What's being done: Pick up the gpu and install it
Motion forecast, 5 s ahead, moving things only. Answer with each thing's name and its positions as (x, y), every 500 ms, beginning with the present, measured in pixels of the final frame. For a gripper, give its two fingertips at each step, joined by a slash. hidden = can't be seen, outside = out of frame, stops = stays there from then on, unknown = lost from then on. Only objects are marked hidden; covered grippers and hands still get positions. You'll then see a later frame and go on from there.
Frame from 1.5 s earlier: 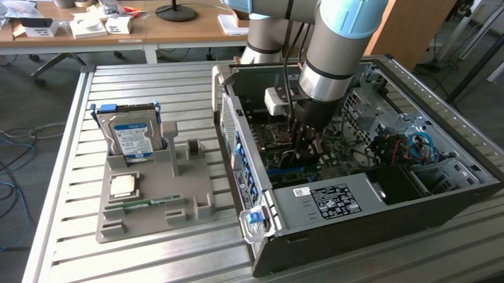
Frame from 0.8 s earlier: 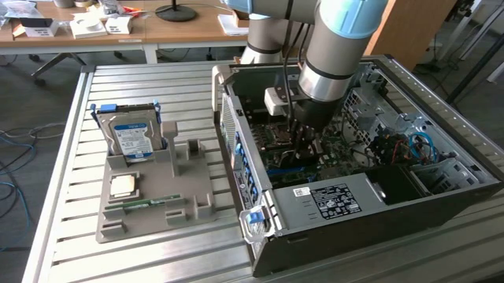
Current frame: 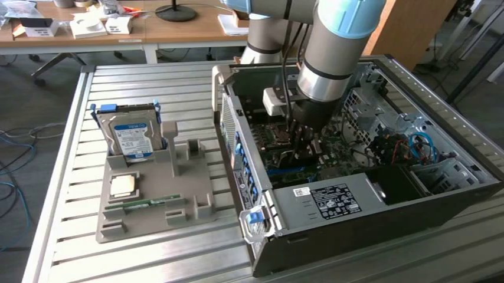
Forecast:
gripper: (274, 165)/(276, 172) (273, 165)/(276, 172) (273, 165)/(275, 172) (273, 165)/(275, 172) (273, 165)/(275, 172) (273, 166)/(275, 172) (273, 166)/(275, 172) (272, 164)/(276, 174) (272, 163)/(276, 173) (274, 160)/(278, 170) (276, 154)/(280, 164)

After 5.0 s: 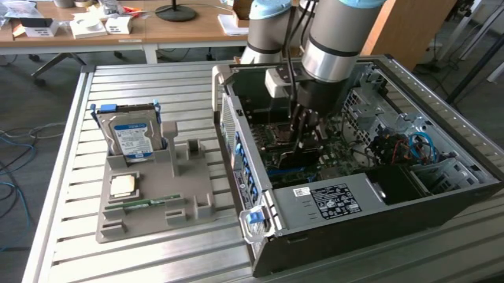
gripper: (276, 154)/(280, 164) (279, 148)/(283, 158) (281, 142)/(285, 152) (282, 140)/(286, 150) (282, 140)/(286, 150) (282, 140)/(286, 150) (282, 140)/(286, 150) (284, 144)/(284, 146) (284, 145)/(284, 145) (283, 147)/(283, 147) (282, 150)/(282, 150)

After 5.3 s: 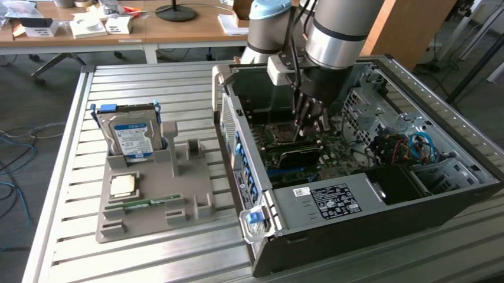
gripper: (281, 151)/(281, 152) (280, 154)/(280, 154) (280, 154)/(280, 155) (278, 154)/(279, 154) (277, 155)/(277, 155) (276, 157)/(276, 157) (275, 157)/(276, 157) stops

